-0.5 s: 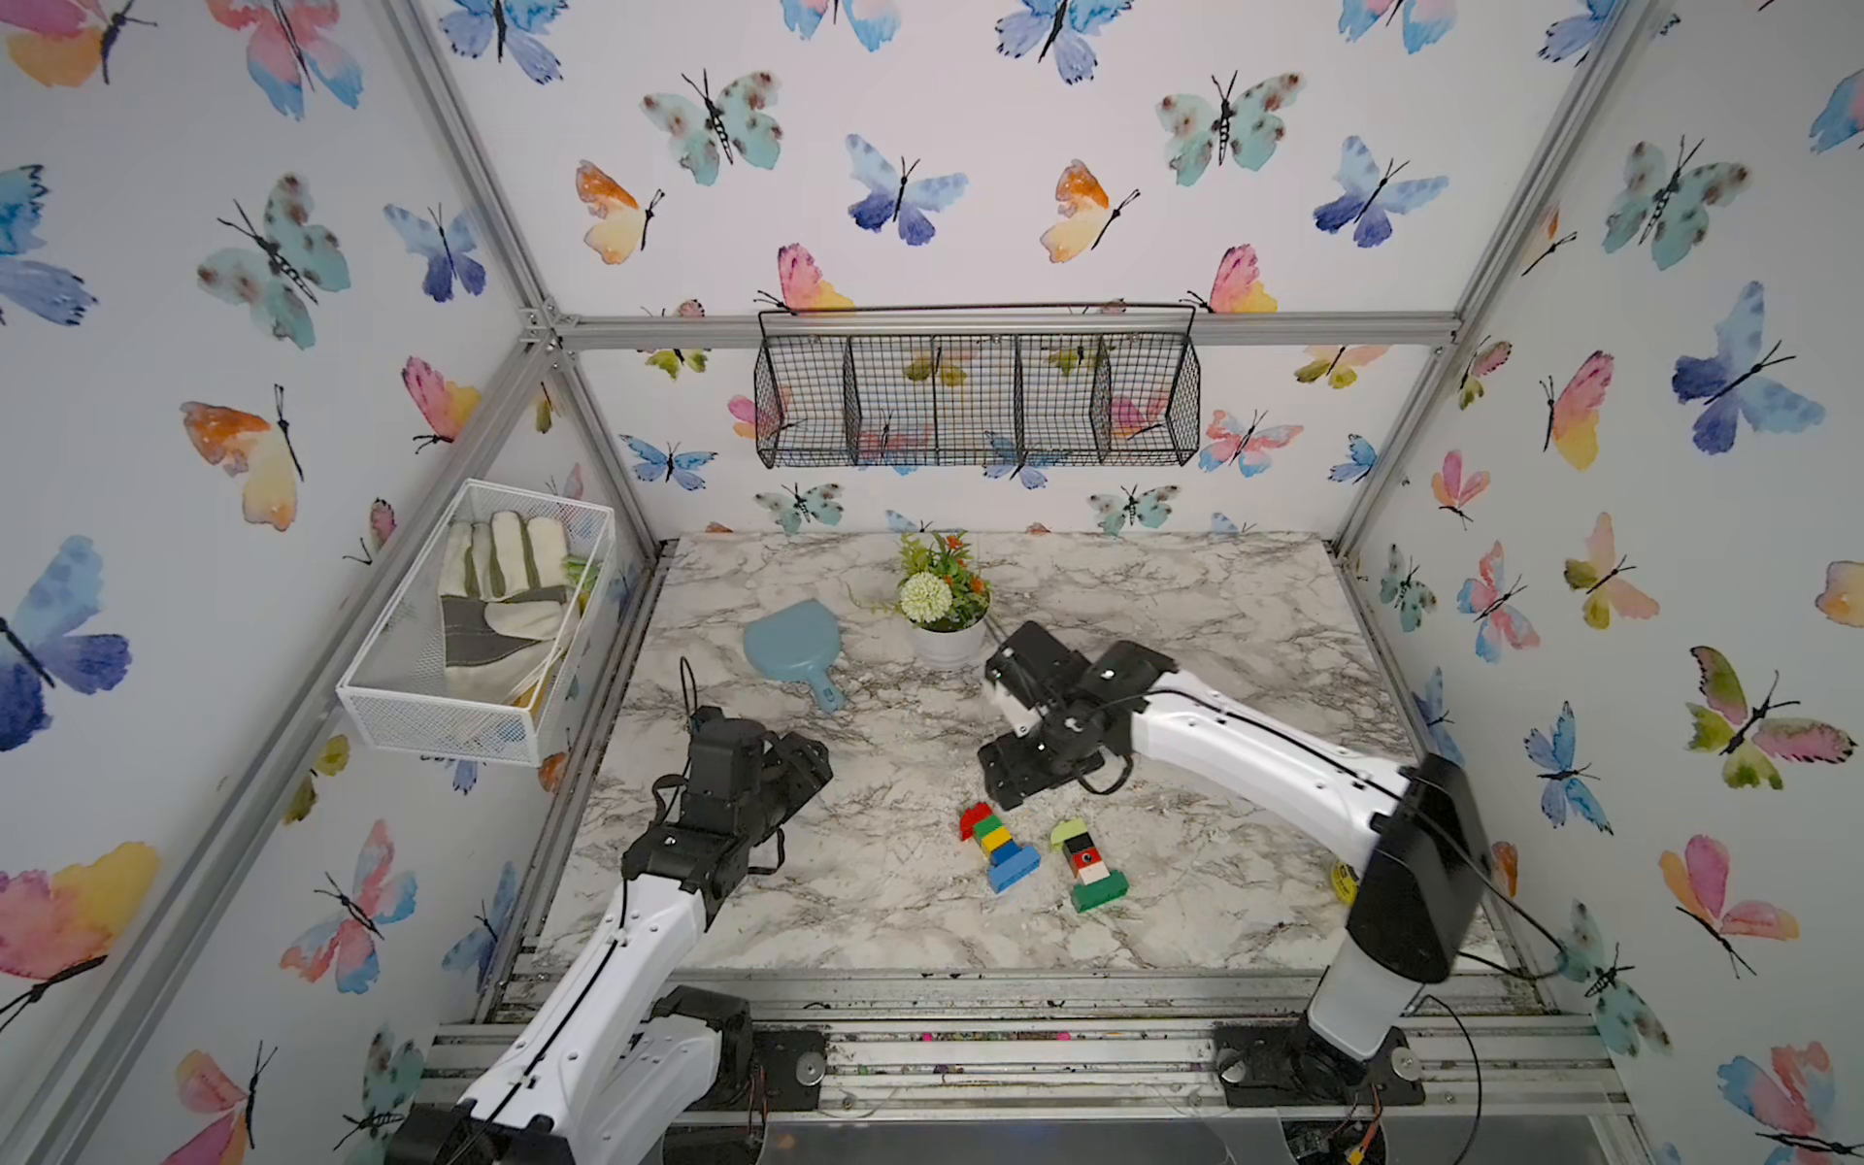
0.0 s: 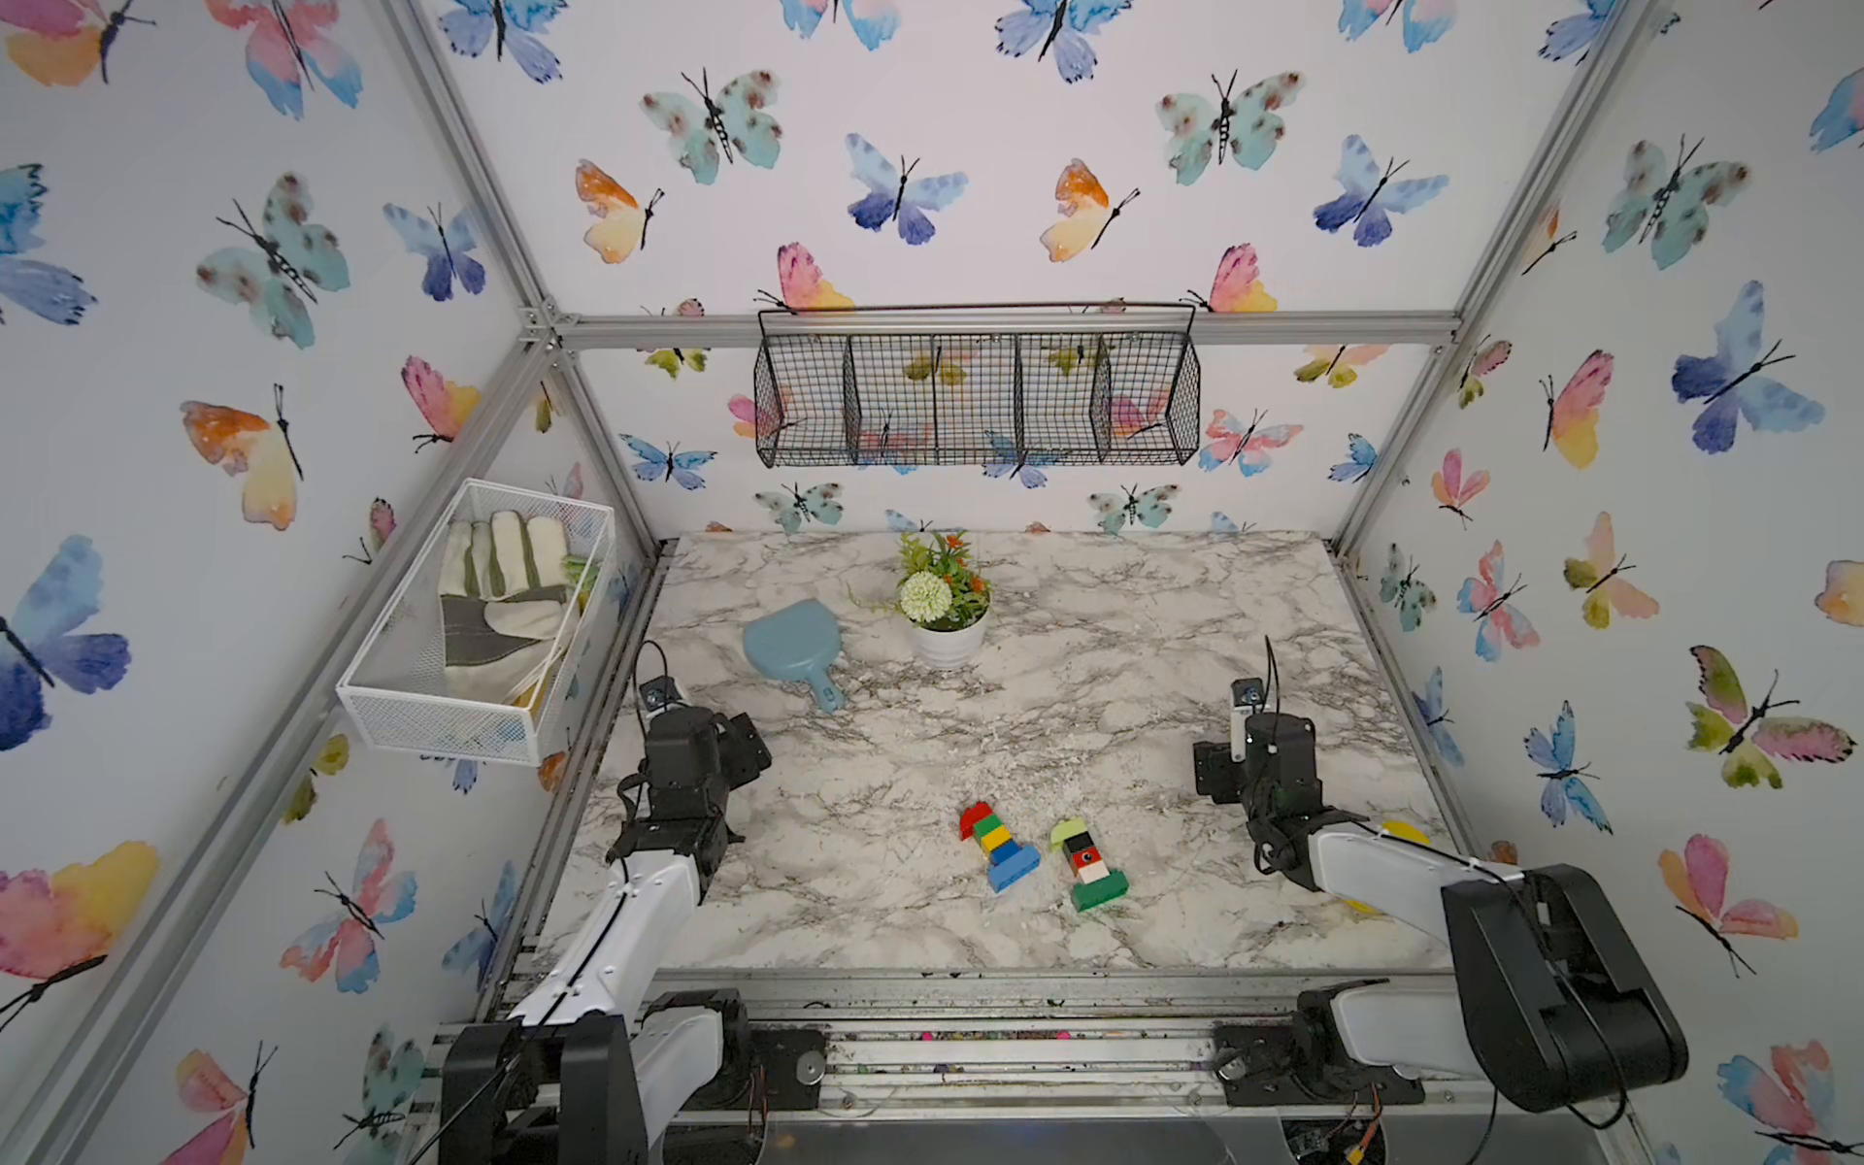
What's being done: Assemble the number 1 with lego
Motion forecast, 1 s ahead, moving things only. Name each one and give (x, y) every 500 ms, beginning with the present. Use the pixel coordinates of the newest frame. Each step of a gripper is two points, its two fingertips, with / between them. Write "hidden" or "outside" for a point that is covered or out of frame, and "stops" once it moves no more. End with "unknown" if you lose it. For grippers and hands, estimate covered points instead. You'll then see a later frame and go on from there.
robot's left gripper: (681, 751)/(743, 723) (707, 740)/(770, 730) (729, 729)/(800, 727)
robot's right gripper: (1206, 740)/(1273, 736) (1212, 711)/(1282, 709) (1227, 699)/(1300, 704)

